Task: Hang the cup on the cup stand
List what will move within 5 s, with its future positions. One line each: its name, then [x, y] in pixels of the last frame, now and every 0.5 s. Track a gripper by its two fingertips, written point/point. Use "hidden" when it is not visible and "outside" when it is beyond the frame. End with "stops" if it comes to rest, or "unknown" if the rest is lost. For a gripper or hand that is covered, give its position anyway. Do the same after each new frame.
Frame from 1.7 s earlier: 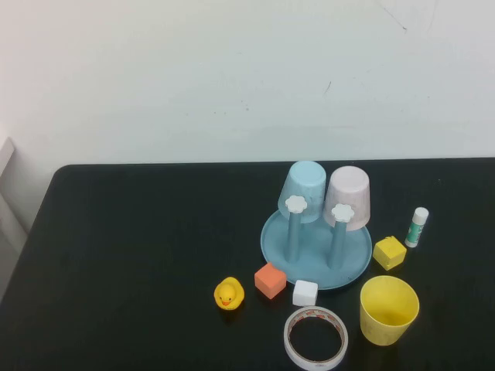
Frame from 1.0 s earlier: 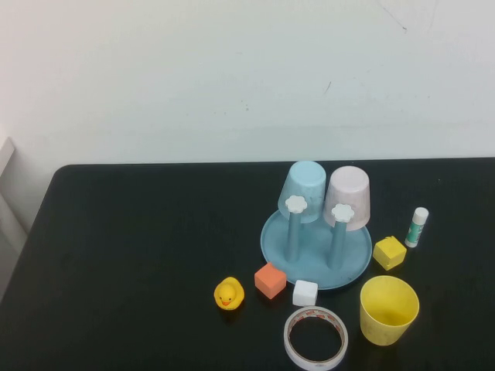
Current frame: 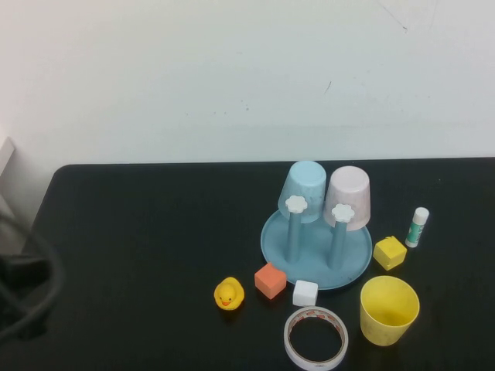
yellow cup: [388, 310] [388, 310] [388, 310] [388, 310] [383, 307] [379, 292] [378, 270] [333, 250] [277, 232] [220, 213] [218, 227]
robot's left gripper: [51, 268]/[51, 268] [177, 285]/[177, 285] [330, 278]/[334, 282] [373, 292]/[407, 317] [374, 305]/[394, 318] [392, 320]/[393, 321] [400, 258]/[401, 259] [294, 249]/[295, 250] [216, 199]/[218, 200] [203, 190]/[204, 191] [208, 194]/[209, 196]
robot's right gripper: outside outside outside outside outside outside outside outside outside [447, 282]/[447, 282] [419, 245]/[419, 245]

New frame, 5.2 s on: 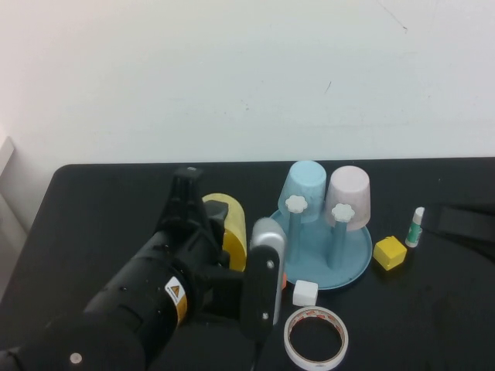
yellow cup: [217, 233] [205, 227] [197, 213] [194, 211] [216, 237] [212, 235] [216, 221] [220, 208] [222, 204] [225, 207] [221, 223]
robot's left gripper: [230, 211]/[230, 213] [226, 209]/[226, 210] [203, 188]/[204, 189] [201, 187]/[201, 188] [248, 224]/[248, 225] [244, 222]/[244, 223] [239, 241]/[240, 242] [204, 196]/[205, 197] [201, 190]/[203, 190] [203, 190]/[205, 191] [230, 206]/[231, 207]
robot's right gripper: [421, 221]/[421, 221] [340, 205]/[345, 245] [331, 197]/[341, 232] [328, 210]/[341, 241] [319, 199]/[330, 233] [316, 200]/[327, 232] [316, 200]/[326, 233] [316, 198]/[326, 235] [277, 205]/[294, 234] [278, 196]/[294, 242] [275, 199]/[291, 228]

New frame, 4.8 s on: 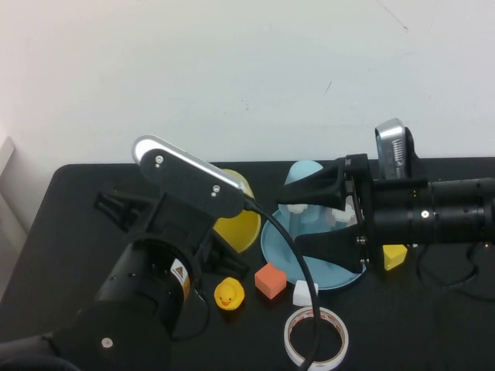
yellow cup: [228, 211] [211, 242] [193, 266] [183, 268] [168, 263] [178, 247] [216, 222] [229, 183] [207, 175] [198, 169] [194, 167]
robot's left gripper: [208, 192]/[209, 193] [201, 226]/[202, 226] [177, 258]/[179, 259] [164, 249]/[165, 249] [156, 243]/[157, 243] [169, 260]/[170, 261] [202, 187]/[203, 188] [205, 157]/[206, 158] [197, 162]/[198, 162] [191, 157]/[192, 158] [183, 154]/[184, 155]
robot's right gripper: [278, 196]/[294, 243] [315, 175]/[324, 177] [357, 169]/[364, 167] [358, 171]/[367, 169] [358, 171]/[367, 169] [358, 171]/[367, 169] [358, 171]/[367, 169] [358, 171]/[367, 169] [358, 171]/[367, 169] [331, 141]/[337, 148] [316, 137]/[323, 148]

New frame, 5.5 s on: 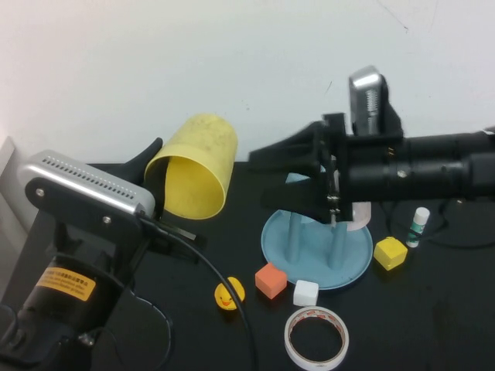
yellow cup: [193, 166] [192, 165] [193, 162] [192, 160] [192, 160] [218, 174] [218, 174] [218, 174] [214, 172] [210, 168] [208, 161]
robot's left gripper: [183, 153]/[184, 153] [185, 153]/[186, 153] [192, 149]/[193, 149] [195, 149]/[197, 150] [195, 150]/[197, 152] [214, 156]/[215, 157] [206, 153]/[207, 154] [205, 153]/[206, 154] [194, 149]/[195, 150] stops
robot's right gripper: [255, 160]/[266, 192] [223, 112]/[236, 148] [208, 120]/[223, 158] [205, 118]/[220, 157] [203, 117]/[220, 154] [199, 120]/[217, 162] stops

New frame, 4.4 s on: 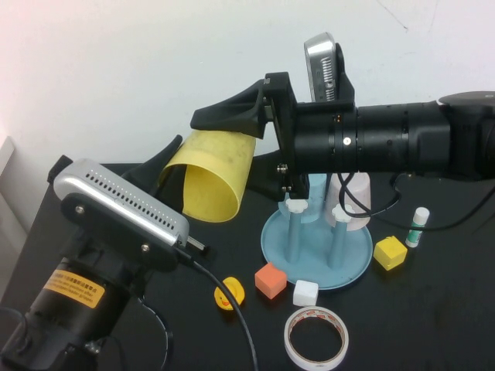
yellow cup: [210, 169] [208, 162] [206, 155] [245, 117] [278, 105] [297, 94] [298, 136] [299, 178] [297, 198] [288, 226] [292, 227]
robot's left gripper: [191, 148]/[192, 149] [190, 150]/[191, 151] [189, 147]/[205, 158] [172, 138]/[203, 158] [167, 182]/[197, 206] [16, 232]/[16, 232] [3, 260]/[3, 260] [3, 261]/[4, 261] [3, 261]/[4, 261] [4, 261]/[4, 261] [15, 284]/[15, 284]
robot's right gripper: [195, 120]/[214, 165] [196, 120]/[214, 162] [193, 109]/[213, 149] [231, 72]/[249, 107] [258, 87]/[274, 72] [271, 88]/[293, 57] [262, 165]/[275, 133] [280, 180]/[297, 151] [278, 201]/[294, 172] [279, 203]/[297, 171] [293, 151]/[301, 139]

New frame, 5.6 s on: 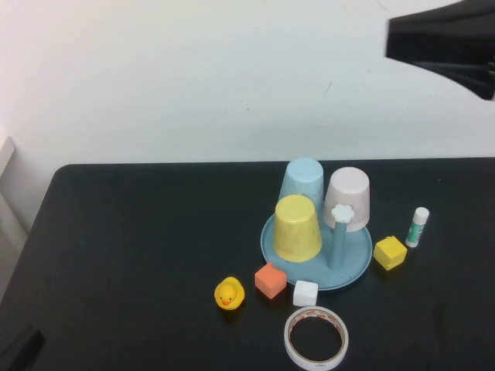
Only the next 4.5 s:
robot's left gripper: [30, 334]/[30, 334] [37, 338]/[37, 338] [37, 338]/[37, 338] [37, 338]/[37, 338] [37, 338]/[37, 338] [37, 338]/[37, 338] [37, 338]/[37, 338] [37, 338]/[37, 338] [59, 359]/[59, 359] outside
robot's right gripper: [379, 35]/[379, 35] [476, 179]/[476, 179] outside outside outside outside stops

